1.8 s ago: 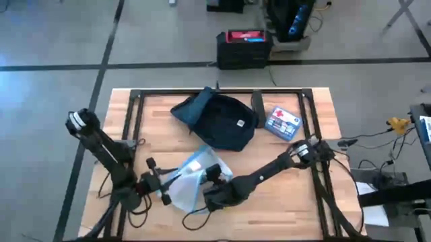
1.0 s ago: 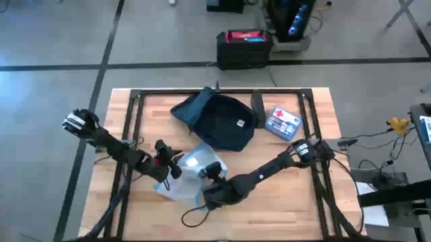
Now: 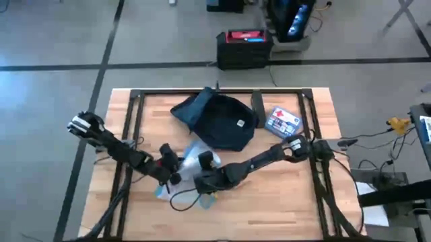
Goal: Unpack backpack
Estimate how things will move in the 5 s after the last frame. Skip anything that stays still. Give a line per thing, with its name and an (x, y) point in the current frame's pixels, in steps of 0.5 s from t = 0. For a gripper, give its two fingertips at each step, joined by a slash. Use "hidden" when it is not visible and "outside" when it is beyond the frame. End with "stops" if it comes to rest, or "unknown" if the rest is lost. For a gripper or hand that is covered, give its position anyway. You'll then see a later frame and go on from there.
black calculator: (199, 171) (200, 175) (204, 183) (211, 194) (225, 180) (241, 172) (262, 173) (283, 173) stops
robot's left gripper: (186, 161)/(187, 163) (190, 169)/(190, 171) (190, 168)/(190, 169) (184, 161)/(185, 162) (182, 160)/(183, 161) (180, 159)/(180, 160) (179, 158)/(179, 159) (179, 157)/(179, 158) (179, 157)/(180, 158) (183, 163)/(183, 164) (185, 166)/(185, 167)
robot's right gripper: (200, 171)/(198, 162) (200, 177)/(199, 168) (200, 179)/(200, 175) (209, 193)/(208, 190) (231, 185)/(230, 184) (247, 175)/(247, 174) (274, 172)/(274, 172) (282, 184)/(283, 179) (261, 192)/(264, 180) (214, 198)/(214, 186) (206, 196)/(205, 182)

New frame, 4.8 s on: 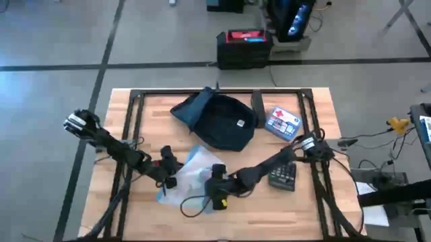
purple correction tape: (199, 184) hidden hidden (235, 181) (265, 171) (279, 170) (280, 172) stops
robot's right gripper: (208, 193)/(208, 182) (208, 198)/(205, 185) (207, 192)/(206, 191) (219, 200)/(219, 200) (261, 171)/(261, 171) (282, 172)/(282, 172) (280, 180)/(285, 173) (229, 206)/(228, 193) (220, 212)/(220, 203) (203, 192)/(204, 183) (193, 200)/(193, 187)

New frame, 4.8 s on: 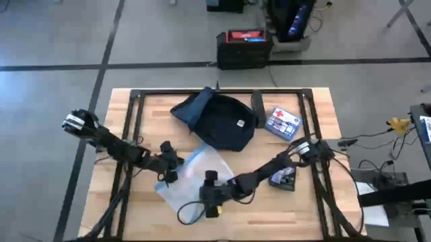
purple correction tape: (281, 175) (281, 175) (281, 175) (281, 175) (281, 175) hidden (288, 159) (291, 149) stops
green sticky note pad: (193, 196) (193, 196) (198, 195) (213, 191) (227, 187) hidden (280, 177) stops
robot's right gripper: (197, 199)/(197, 188) (194, 204)/(193, 189) (197, 193)/(197, 190) (216, 193)/(216, 193) (256, 185)/(256, 185) (284, 184)/(284, 184) (287, 188)/(290, 183) (241, 191)/(243, 181) (220, 196)/(222, 186) (214, 196)/(215, 186) (210, 205)/(211, 193)

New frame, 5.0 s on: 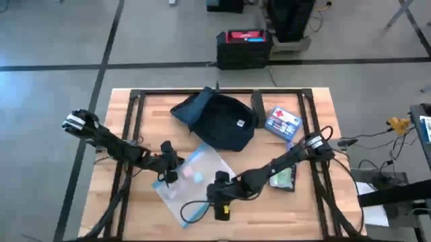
robot's left gripper: (184, 160)/(185, 161) (184, 160)/(185, 161) (185, 160)/(185, 161) (185, 160)/(185, 161) (185, 160)/(185, 161) (189, 162)/(189, 163) (192, 166)/(192, 168) stops
robot's right gripper: (210, 205)/(211, 193) (210, 199)/(211, 188) (198, 181)/(202, 171) (194, 172)/(201, 161) (190, 180)/(194, 168) (193, 180)/(198, 169) (194, 183)/(200, 172) (193, 180)/(198, 171) (200, 183)/(203, 176) (235, 190)/(236, 182) (269, 194)/(268, 185)

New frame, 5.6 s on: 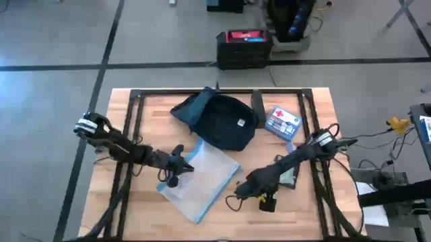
robot's left gripper: (193, 169)/(193, 170) (192, 169)/(192, 170) (182, 159)/(182, 160) (184, 161)/(184, 162) (184, 161)/(184, 162) (185, 161)/(185, 162) (188, 170)/(188, 171) stops
robot's right gripper: (275, 200)/(277, 186) (250, 198)/(252, 183) (224, 194)/(225, 185) (210, 203)/(211, 194) (210, 213)/(211, 204) (188, 197)/(190, 188) (185, 182)/(188, 174) (190, 187)/(193, 178) (193, 193)/(197, 185) (189, 193)/(194, 183) (193, 200)/(196, 187)

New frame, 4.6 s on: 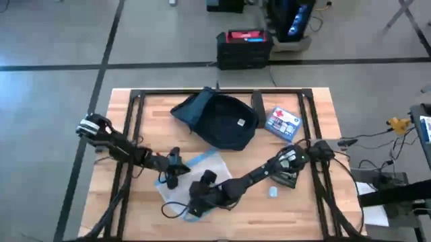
robot's right gripper: (189, 195)/(194, 182) (195, 202)/(196, 189) (194, 206)/(194, 193) (187, 207)/(190, 190) (186, 207)/(189, 192) (187, 205)/(190, 191) (190, 201)/(191, 194) (234, 203)/(235, 195) (277, 218)/(276, 209) (281, 216)/(281, 203) (277, 217)/(278, 201)

